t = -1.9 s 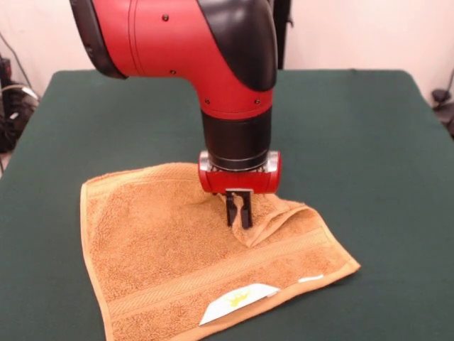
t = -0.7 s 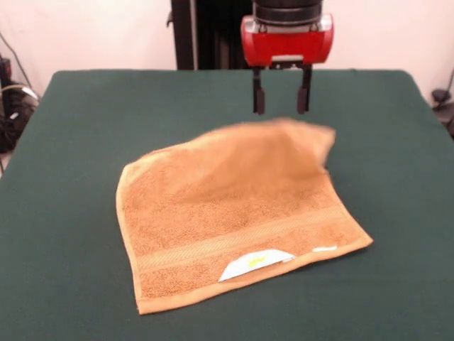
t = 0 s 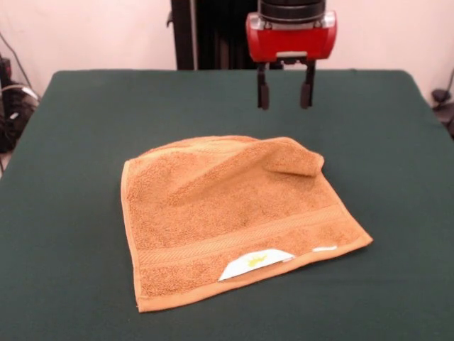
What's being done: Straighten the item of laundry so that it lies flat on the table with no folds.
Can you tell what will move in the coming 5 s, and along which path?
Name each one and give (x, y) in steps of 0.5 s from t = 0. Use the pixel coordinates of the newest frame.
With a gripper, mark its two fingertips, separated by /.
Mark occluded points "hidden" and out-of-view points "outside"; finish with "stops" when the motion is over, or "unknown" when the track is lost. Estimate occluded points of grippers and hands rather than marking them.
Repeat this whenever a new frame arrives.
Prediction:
orange towel: (233, 217) (233, 217) (233, 217) (233, 217) (232, 218) (232, 222) (234, 232) (235, 255) (234, 266) (234, 269) (234, 270)
gripper: (304, 107)/(273, 107) (312, 125)/(281, 125) (290, 173)/(260, 171) (274, 203)/(245, 201) (270, 222)/(241, 220) (269, 226)/(241, 224) (272, 243)/(242, 241) (274, 284)/(241, 282) (273, 300)/(240, 297) (278, 299)/(244, 297) (290, 210)/(254, 210)

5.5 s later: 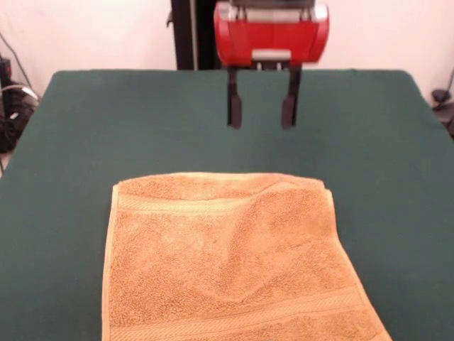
gripper: (283, 126)/(244, 125) (261, 116)/(224, 114) (256, 142)/(222, 140) (253, 168)/(222, 167) (256, 193)/(229, 192) (256, 198)/(229, 198) (246, 169)/(219, 168) (230, 101)/(203, 99) (227, 87)/(200, 85) (237, 110)/(210, 109) (246, 147)/(221, 146)

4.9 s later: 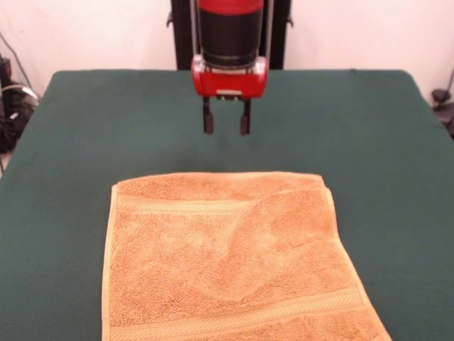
gripper: (242, 133)/(216, 132) (248, 156)/(222, 155) (247, 171)/(222, 170) (252, 177)/(227, 176) (255, 187)/(227, 186) (250, 168)/(220, 166) (241, 149)/(208, 146) (240, 154)/(206, 150) (237, 187)/(205, 184) (241, 212)/(212, 210) (243, 218)/(215, 217)

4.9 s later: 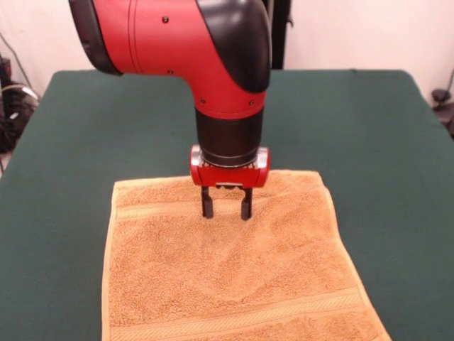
gripper: (243, 218)/(215, 217) (243, 218)/(215, 217) (244, 209)/(216, 207) (249, 160)/(222, 159) (248, 149)/(222, 148) (255, 148)/(227, 146) (268, 120)/(237, 118) (267, 137)/(235, 135) (268, 183)/(238, 181) (269, 194)/(242, 193) (268, 197)/(241, 196)

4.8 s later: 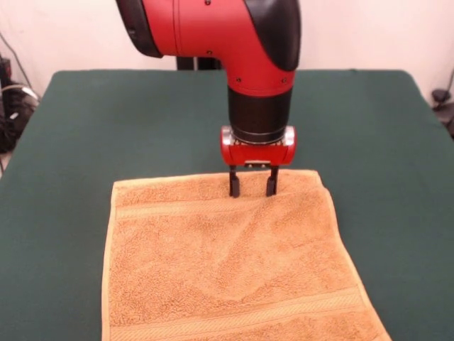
orange towel: (234, 269) (234, 269) (234, 269) (234, 269) (234, 269) (234, 269) (234, 269) (234, 268) (233, 265) (230, 256) (224, 243)
gripper: (268, 196)/(241, 196) (267, 199)/(241, 198) (267, 199)/(240, 198) (267, 199)/(240, 198) (267, 198)/(240, 198) (267, 198)/(240, 198) (267, 197)/(240, 197) (266, 195)/(240, 195) (263, 190)/(237, 190) (256, 181)/(230, 181) (248, 167)/(223, 166)

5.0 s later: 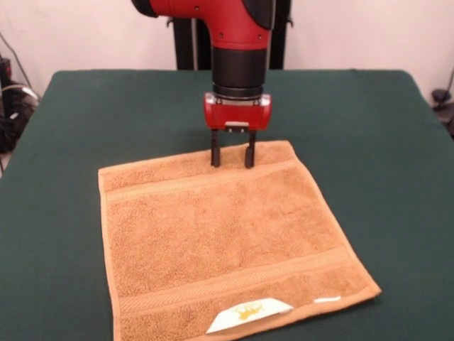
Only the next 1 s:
orange towel: (224, 243) (219, 230) (219, 227)
gripper: (248, 167)/(223, 166) (241, 153)/(217, 151) (242, 148)/(218, 147)

